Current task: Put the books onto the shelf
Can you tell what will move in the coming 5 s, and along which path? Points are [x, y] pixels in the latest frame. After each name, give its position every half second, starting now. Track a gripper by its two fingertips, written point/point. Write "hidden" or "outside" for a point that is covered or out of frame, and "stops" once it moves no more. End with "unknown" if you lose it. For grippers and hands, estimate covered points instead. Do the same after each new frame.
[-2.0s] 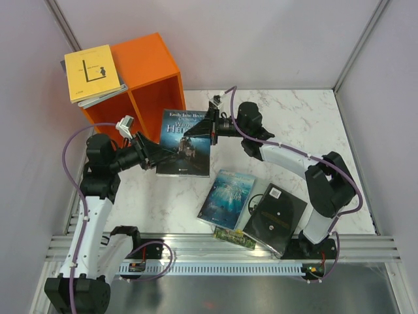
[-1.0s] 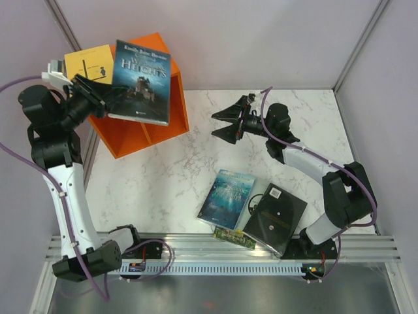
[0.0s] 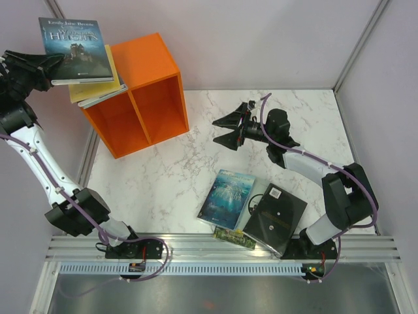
Wuthering Heights book: [76, 50] [81, 58] [82, 60] [85, 67] [87, 68] stops
teal ocean cover book: [227, 199] [227, 199] [227, 199] [227, 199] [227, 199] [227, 199] [227, 199] [227, 199] [223, 199] [220, 196] [216, 187]
pale green book with letter G: [252, 205] [252, 205] [252, 205] [252, 205] [252, 205] [252, 205] [252, 205] [252, 205] [249, 204] [241, 203] [241, 202]
dark green and yellow book: [242, 216] [242, 216] [242, 216] [242, 216] [242, 216] [242, 216] [242, 216] [242, 216] [240, 216] [232, 216] [231, 216]
black book with barcode: [275, 218] [275, 218] [275, 218] [275, 218] [275, 218] [275, 218] [275, 218] [275, 218] [273, 216] [270, 213] [271, 211]
robot's left gripper: [62, 59]/[61, 54] [68, 65]/[68, 60] [70, 68]/[70, 63] [71, 78]/[72, 65] [56, 85]/[62, 62] [7, 102]/[15, 72] [95, 121]/[109, 101] [170, 194]/[187, 185] [198, 204]/[209, 194] [206, 202]/[214, 192] [195, 186]/[202, 174]
robot's right gripper: [213, 123]/[214, 139] [213, 125]/[214, 140] [212, 126]/[213, 142] [211, 126]/[213, 142] [211, 126]/[213, 142] [212, 133]/[216, 148] [234, 155]/[251, 163] [238, 182]/[258, 189] [226, 181]/[241, 193] [221, 186]/[225, 191] [221, 182]/[224, 185]

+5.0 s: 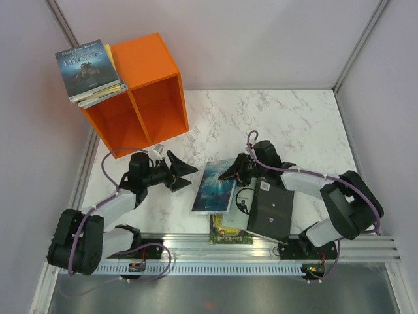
teal ocean cover book: [216, 186] [201, 164] [201, 164] [193, 161] [182, 154] [178, 149] [182, 142] [186, 106] [179, 55] [166, 62] [158, 67]
robot's left gripper: [191, 182]/[197, 170] [188, 172]/[193, 161] [194, 159]/[194, 156] [184, 157]/[186, 153] [175, 154]/[177, 150] [171, 149]/[172, 144] [173, 148]/[174, 143] [165, 160]/[173, 147] [159, 176]/[168, 163] [154, 178]/[165, 166] [153, 178]/[164, 166]
robot's right gripper: [219, 178]/[222, 182] [206, 156]/[207, 161] [202, 152]/[202, 157] [201, 162]/[202, 179] [201, 159]/[200, 175] [195, 150]/[194, 159] [195, 151]/[194, 156] [216, 95]/[217, 100] [194, 60]/[195, 65] [166, 62]/[173, 78] [179, 64]/[186, 81]

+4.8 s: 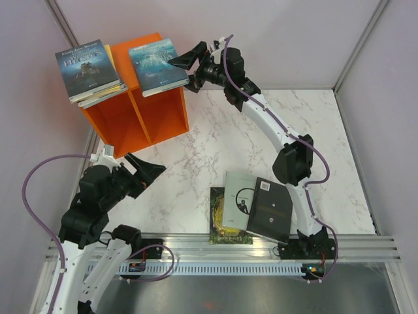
teal ocean cover book: [158, 67] [158, 67] [158, 67] [153, 64] [148, 61] stops
pale green book with letter G: [241, 201] [241, 201] [241, 201] [241, 201] [241, 201] [241, 201] [241, 201] [241, 201] [235, 192] [219, 166] [208, 143]
robot's left gripper: [153, 178]/[164, 166] [153, 179]/[164, 167] [154, 182]/[165, 170] [153, 182]/[164, 170] [152, 185]/[164, 172] [168, 183]/[179, 171] [207, 197]/[219, 190] [225, 203]/[235, 198] [235, 204]/[237, 201] [205, 161]/[207, 158] [199, 148]/[200, 144]
robot's right gripper: [170, 62]/[177, 79] [184, 68]/[189, 80] [186, 79]/[187, 83] [181, 73]/[182, 77] [178, 67]/[183, 83] [236, 82]/[243, 98] [250, 164]/[265, 178] [256, 170]/[273, 182] [256, 172]/[272, 183] [244, 156]/[255, 168] [232, 149]/[240, 162]

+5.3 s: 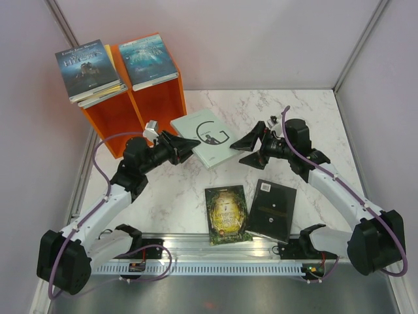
pale green book with letter G: [206, 138] [206, 135] [207, 129] [217, 118] [220, 64] [180, 44] [158, 51] [147, 57] [154, 58] [158, 60] [160, 61]
robot's left gripper: [199, 144]/[199, 141] [198, 143]/[198, 140] [200, 140]/[200, 137] [192, 152]/[195, 138] [182, 170]/[188, 157] [178, 182]/[184, 169] [174, 190]/[180, 177] [169, 190]/[177, 178] stops
robot's right gripper: [231, 147]/[239, 160] [229, 137]/[231, 143] [230, 135]/[230, 138] [236, 124]/[236, 128] [253, 72]/[252, 76] [198, 46]/[199, 50] [177, 58]/[179, 62] [163, 63]/[165, 67] [172, 50]/[176, 69] [173, 68]/[178, 84] [183, 69]/[188, 84]

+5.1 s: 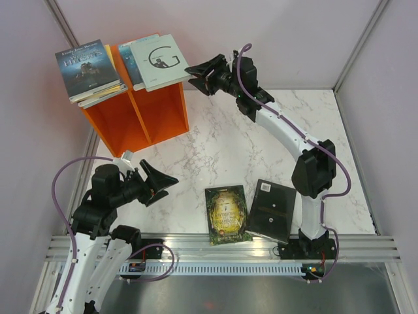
pale green book with letter G: [161, 61] [157, 60] [152, 58] stops
dark green and yellow book: [228, 215] [228, 215] [228, 215] [228, 215] [228, 215] [231, 214] [234, 213] [231, 210] [209, 189] [199, 159] [194, 151]
black book with barcode: [272, 211] [272, 211] [272, 211] [272, 211] [272, 211] [272, 211] [275, 211] [280, 211] stops
robot's left gripper: [168, 191]/[177, 179] [168, 191]/[177, 179] [168, 191]/[177, 179] [169, 191]/[178, 178] [179, 205]/[191, 194] [202, 211]/[215, 203] [218, 209]/[229, 201] [227, 205]/[228, 204] [194, 176]/[195, 175] [189, 154]/[189, 152] [182, 146]/[182, 144]
robot's right gripper: [187, 70]/[190, 80] [187, 69]/[187, 72] [176, 65]/[177, 68] [198, 63]/[204, 81] [246, 116]/[259, 130] [247, 184]/[264, 192] [238, 191]/[254, 196] [235, 192]/[249, 197] [226, 160]/[240, 167] [214, 154]/[225, 163] [218, 156]/[227, 165]

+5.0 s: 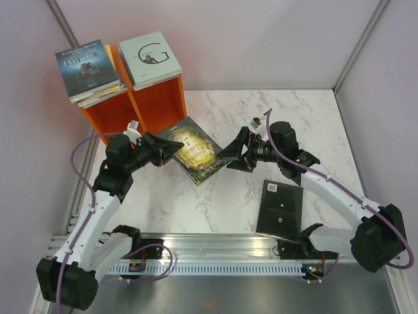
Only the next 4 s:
dark green and yellow book: [194, 150] [193, 147] [193, 143] [199, 103] [193, 60] [170, 34] [156, 47] [155, 50] [161, 51]
robot's left gripper: [182, 146]/[182, 144] [181, 143]/[181, 142] [183, 140]/[183, 138] [172, 156]/[175, 139] [166, 175]/[172, 158] [167, 180]/[173, 164] stops
robot's right gripper: [218, 156]/[227, 165] [218, 148]/[220, 154] [219, 147]/[219, 148] [232, 125]/[232, 126] [230, 65]/[229, 66] [190, 45]/[191, 47] [176, 56]/[176, 58] [173, 55]/[174, 60] [181, 50]/[185, 67]

